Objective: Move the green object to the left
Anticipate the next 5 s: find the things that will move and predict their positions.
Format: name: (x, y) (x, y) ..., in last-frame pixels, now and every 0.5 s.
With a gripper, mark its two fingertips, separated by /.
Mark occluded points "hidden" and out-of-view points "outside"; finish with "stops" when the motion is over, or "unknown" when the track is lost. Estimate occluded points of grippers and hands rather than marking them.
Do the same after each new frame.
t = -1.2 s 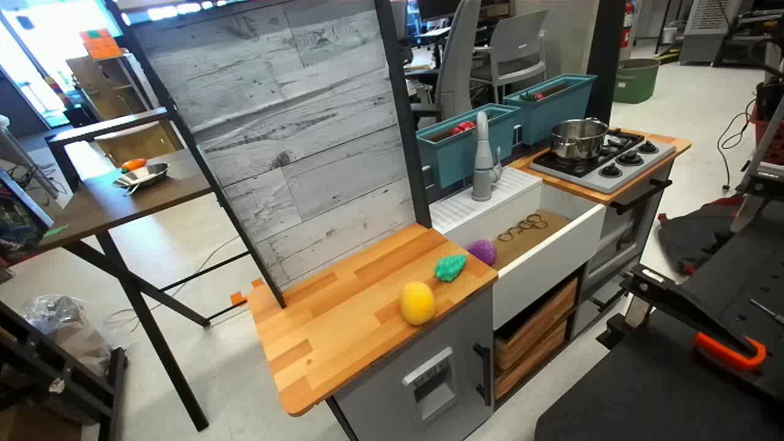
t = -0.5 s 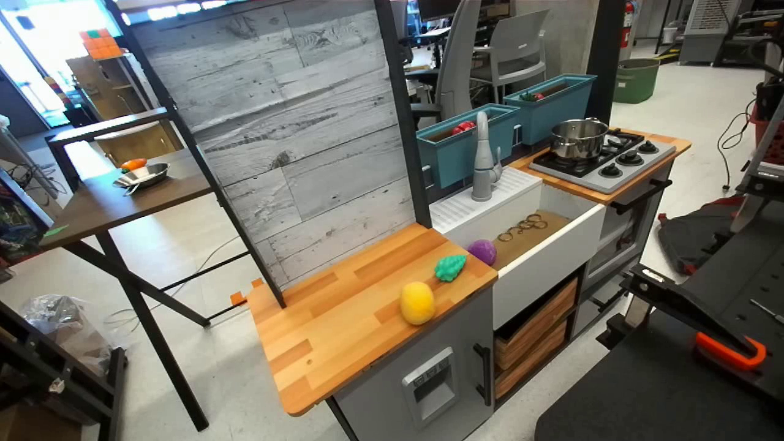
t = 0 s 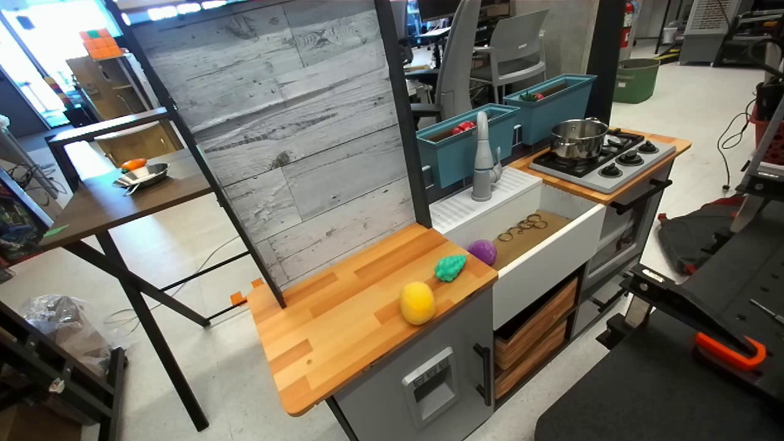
green toy vegetable: (450, 267) (450, 267) (450, 267) (450, 267) (450, 267) (449, 266) (452, 261) (452, 254) (413, 233) (378, 223) (387, 266)
gripper: outside outside (601, 90)/(528, 99) (528, 186)/(466, 186) (507, 229)/(452, 227) (499, 262)/(449, 260) (475, 260)/(430, 257) (466, 267)/(442, 265) (427, 232)/(403, 227) (386, 237)/(361, 230) (404, 288)/(379, 283)

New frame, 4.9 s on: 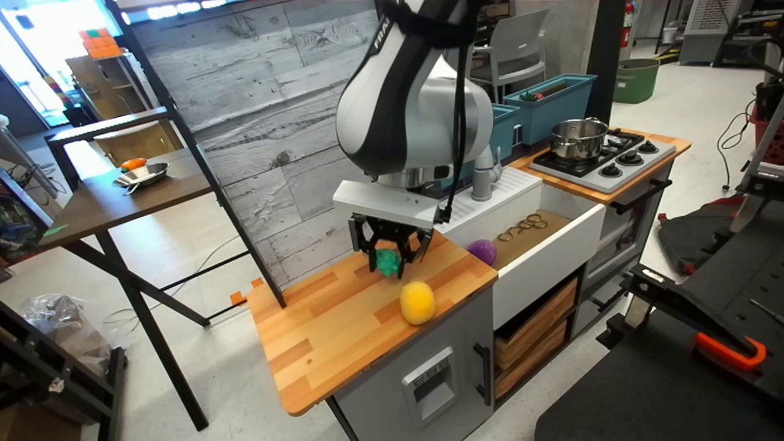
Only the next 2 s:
green toy vegetable: (388, 261) (385, 278) stops
gripper: (400, 276)/(375, 271) (400, 293)/(375, 290) (417, 287)/(372, 285) (432, 228)/(390, 228) (443, 185)/(398, 189)

